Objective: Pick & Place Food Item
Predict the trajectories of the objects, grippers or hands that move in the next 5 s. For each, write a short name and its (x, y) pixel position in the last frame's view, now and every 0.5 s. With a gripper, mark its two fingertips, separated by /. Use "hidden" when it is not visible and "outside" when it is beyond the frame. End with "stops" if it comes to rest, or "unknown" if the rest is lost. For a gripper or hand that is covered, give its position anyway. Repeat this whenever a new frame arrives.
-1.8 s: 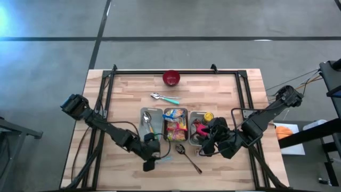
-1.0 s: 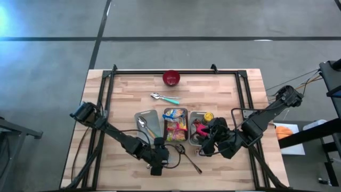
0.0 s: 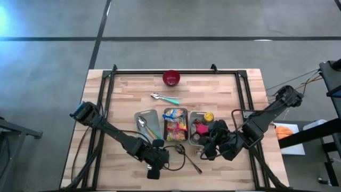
blue-handled spoon: (159, 163) (159, 163) (159, 164) (159, 164) (156, 163) (149, 143) (146, 135) (145, 131) stops
robot's left gripper: (165, 159)/(164, 166) (165, 158)/(166, 167) (163, 158)/(163, 164) (162, 162)/(162, 162) (162, 164)/(162, 165) (151, 142)/(151, 143) (149, 128)/(148, 129) (149, 133)/(149, 133) (149, 135)/(149, 135) (151, 134)/(147, 138) (154, 133)/(149, 139)

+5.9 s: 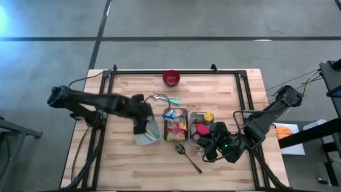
robot's left gripper: (148, 111)/(149, 120) (155, 85)/(156, 93) (162, 87)/(161, 94) (163, 91)/(162, 98) (162, 91)/(162, 98) (160, 94)/(161, 100) (162, 96)/(163, 100) stops

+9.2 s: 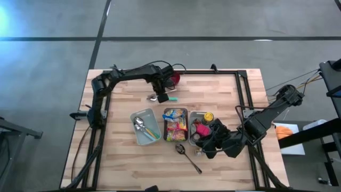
small silver spoon: (161, 94) (153, 96) (141, 113) (144, 123) (144, 125) (143, 128) stops
robot's left gripper: (162, 94)/(162, 94) (157, 97)/(157, 97) (143, 120)/(143, 120) (145, 129)/(145, 129) (145, 130)/(145, 130) (143, 130)/(143, 130) (143, 130)/(143, 130) (143, 128)/(142, 130) (148, 124)/(145, 130) (155, 104)/(154, 110) (155, 93)/(156, 99)

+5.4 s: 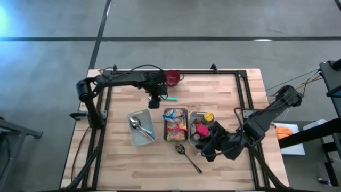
teal-handled spoon: (163, 99) (163, 99) (163, 99) (163, 98) (162, 98) (158, 95) (149, 105) (138, 122) (138, 131) (141, 130) (142, 131)
robot's left gripper: (161, 97)/(160, 102) (162, 96)/(162, 101) (161, 99)/(161, 103) (161, 100)/(161, 101) (161, 98)/(161, 98) (156, 95)/(156, 96) (148, 96)/(148, 97) (137, 119)/(136, 119) (140, 128)/(139, 128) (141, 129)/(141, 130) (141, 130)/(141, 130)

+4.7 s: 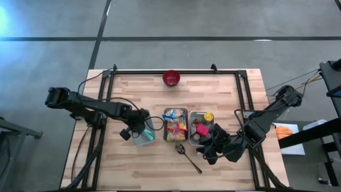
robot's left gripper: (141, 129)/(141, 130) (141, 130)/(141, 130) (142, 130)/(141, 131) (142, 130)/(141, 131) (142, 130)/(141, 131) (143, 128)/(140, 132) (150, 124)/(146, 131) (154, 125)/(155, 133) (151, 129)/(152, 137) (144, 129)/(145, 137) (143, 130)/(143, 139)
robot's right gripper: (196, 150)/(200, 144) (196, 150)/(200, 145) (196, 150)/(200, 145) (196, 150)/(200, 145) (196, 151)/(200, 145) (196, 151)/(200, 145) (195, 151)/(199, 145) (192, 151)/(196, 145) (190, 161)/(196, 155) (189, 160)/(197, 159) (187, 157)/(195, 158)

